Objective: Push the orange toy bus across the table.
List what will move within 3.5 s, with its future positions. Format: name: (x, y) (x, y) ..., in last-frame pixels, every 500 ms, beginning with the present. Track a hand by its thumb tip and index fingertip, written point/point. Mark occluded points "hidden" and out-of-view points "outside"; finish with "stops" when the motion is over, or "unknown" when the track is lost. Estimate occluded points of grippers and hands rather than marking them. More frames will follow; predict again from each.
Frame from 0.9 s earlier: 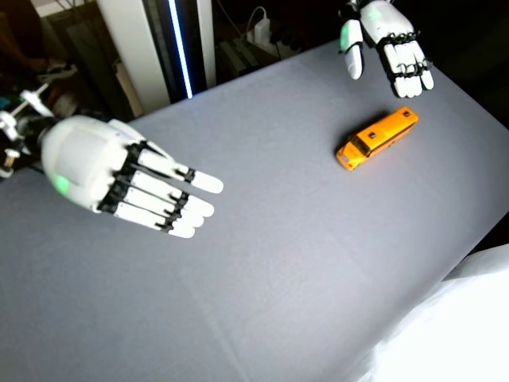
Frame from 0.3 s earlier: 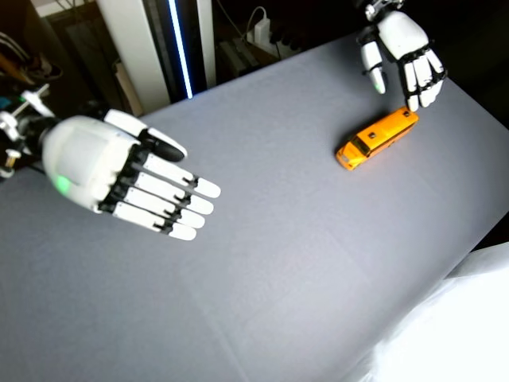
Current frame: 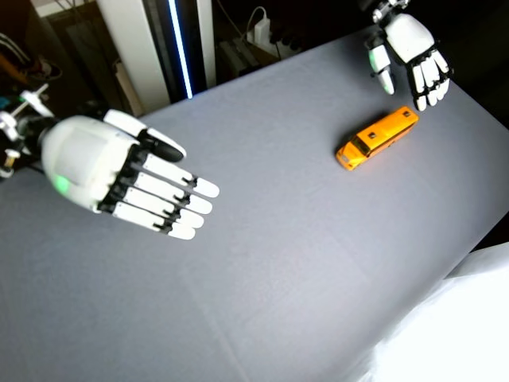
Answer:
orange toy bus: (377, 138) (377, 138) (371, 142) (346, 157) (320, 173) (285, 195) (248, 218) (221, 236)
right robot hand: (391, 92)/(422, 109) (384, 99)/(414, 111) (375, 110)/(406, 119) (353, 120)/(384, 136) (331, 131)/(362, 153) (311, 139)/(336, 167) (312, 131)/(336, 163) (330, 100)/(364, 133)

